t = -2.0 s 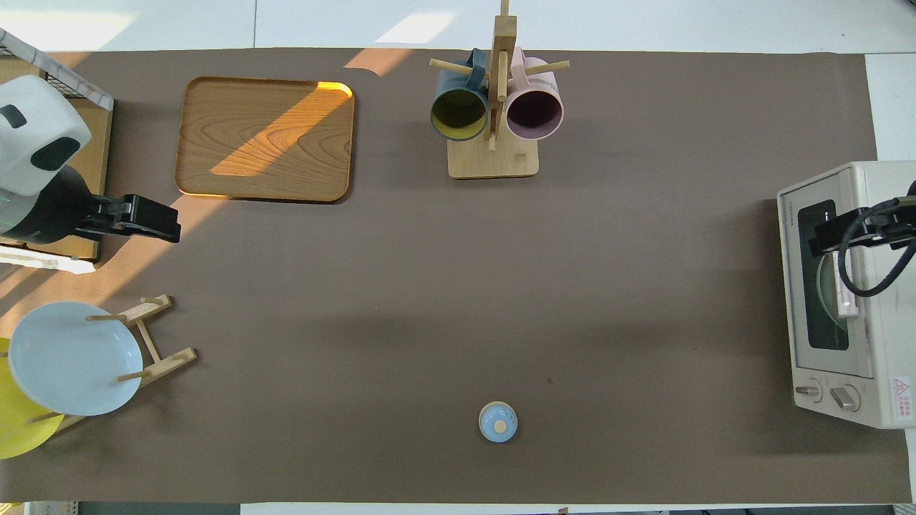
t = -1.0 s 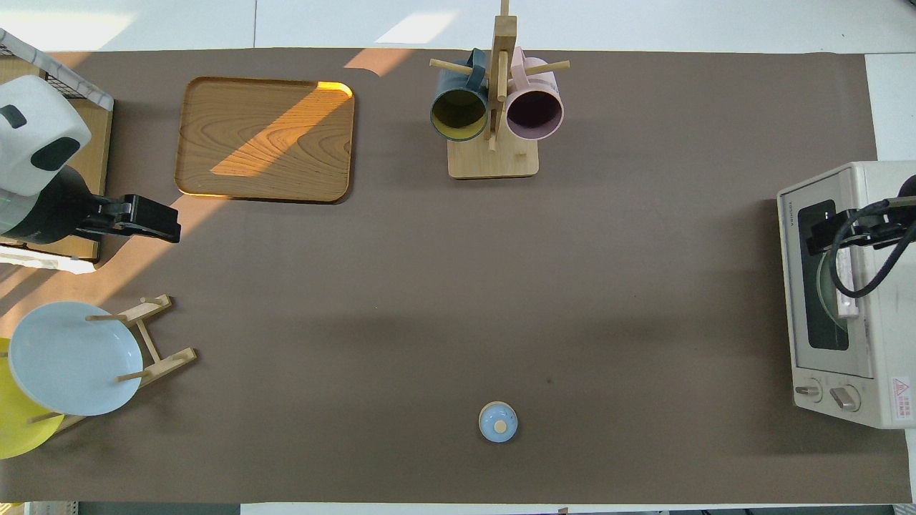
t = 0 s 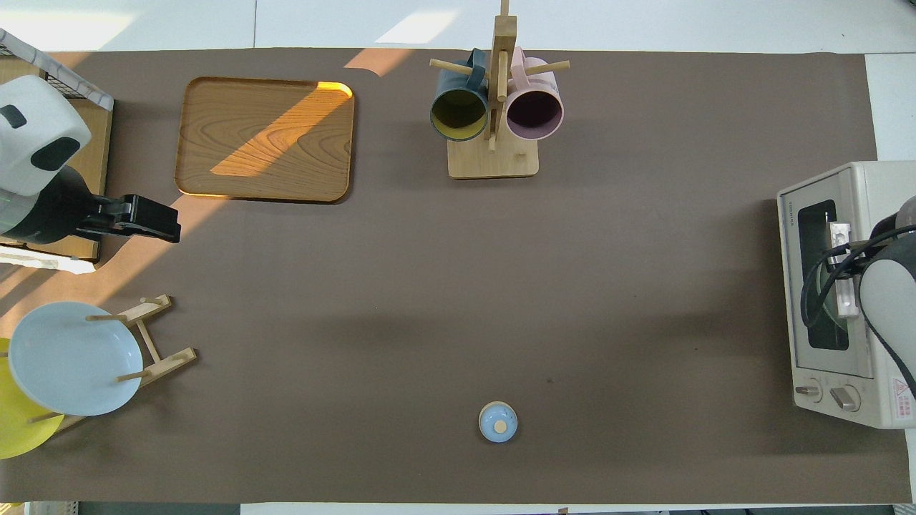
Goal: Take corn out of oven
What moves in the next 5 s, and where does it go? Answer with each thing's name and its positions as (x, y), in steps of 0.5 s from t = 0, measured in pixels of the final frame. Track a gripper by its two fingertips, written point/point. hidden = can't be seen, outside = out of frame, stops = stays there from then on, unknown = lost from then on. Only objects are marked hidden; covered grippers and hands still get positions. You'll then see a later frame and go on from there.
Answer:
oven door with glass window: (826, 272) (825, 272) (803, 273) (754, 278) (741, 280) stops
pale green plate: (867, 280) (867, 280) hidden hidden hidden hidden hidden hidden (774, 262) hidden (547, 278)
yellow corn cob: hidden hidden hidden hidden hidden hidden hidden hidden hidden (707, 259) (601, 271)
robot's right gripper: (842, 269)/(842, 269) (851, 272)/(851, 272) (805, 271)/(804, 271) (707, 267)/(706, 267) (685, 267)/(685, 267) (666, 251)/(665, 251) (765, 264)/(729, 262) (775, 277)/(741, 276) (741, 275)/(738, 275) (657, 264)/(655, 264) (517, 278)/(515, 278)

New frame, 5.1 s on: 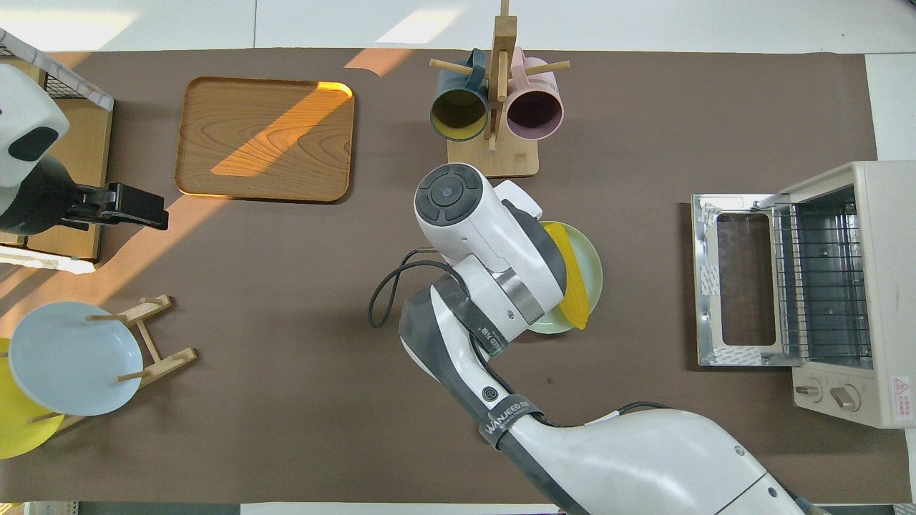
oven door with glass window: (741, 280) (741, 280) (741, 280) (741, 280) (741, 280) (741, 280) (746, 280) (773, 277) (817, 273) (826, 272) (826, 272)
pale green plate: (547, 278) (505, 280) hidden (502, 280) stops
yellow corn cob: (568, 275) (518, 285) hidden (507, 280) (507, 280) (507, 280) (507, 280) (507, 281) (506, 282) (478, 262) (390, 207)
robot's left gripper: (158, 217)/(83, 219) (177, 216)/(105, 217) (216, 213)/(148, 211) (321, 216)/(260, 207) (439, 237)/(381, 231) (521, 255)/(468, 250) (527, 258)/(477, 256) (529, 267)/(479, 267) (520, 267)/(489, 267) (511, 259)/(481, 259) (404, 187)/(371, 191)
robot's right gripper: (499, 276)/(498, 276) (462, 271)/(454, 269) (484, 245)/(473, 243) (593, 238)/(593, 238) (643, 265)/(642, 264) (674, 272)/(674, 272) (689, 273)/(689, 273) (750, 267)/(750, 267) (844, 265)/(837, 266) (873, 252)/(812, 258) (862, 238)/(788, 250)

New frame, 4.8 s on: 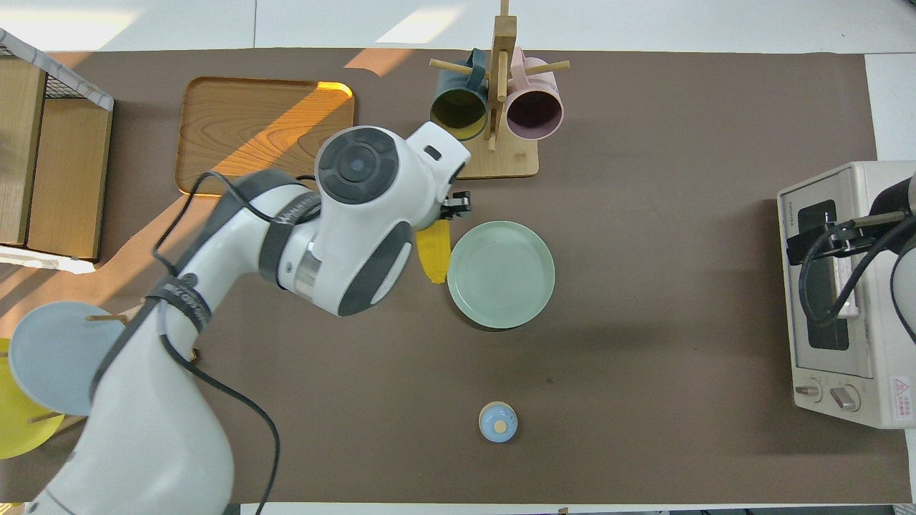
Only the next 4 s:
yellow corn cob: (432, 227) (303, 165) (268, 127) stops
robot's left gripper: (451, 212)/(419, 215) (317, 150)/(284, 154) (281, 114)/(252, 115) (280, 117)/(251, 116) (283, 114)/(234, 113) (241, 106)/(181, 110) (165, 157)/(89, 163) (141, 249)/(62, 256) (166, 243)/(90, 248)
robot's right gripper: (868, 244)/(794, 255) (855, 230)/(782, 242) stops

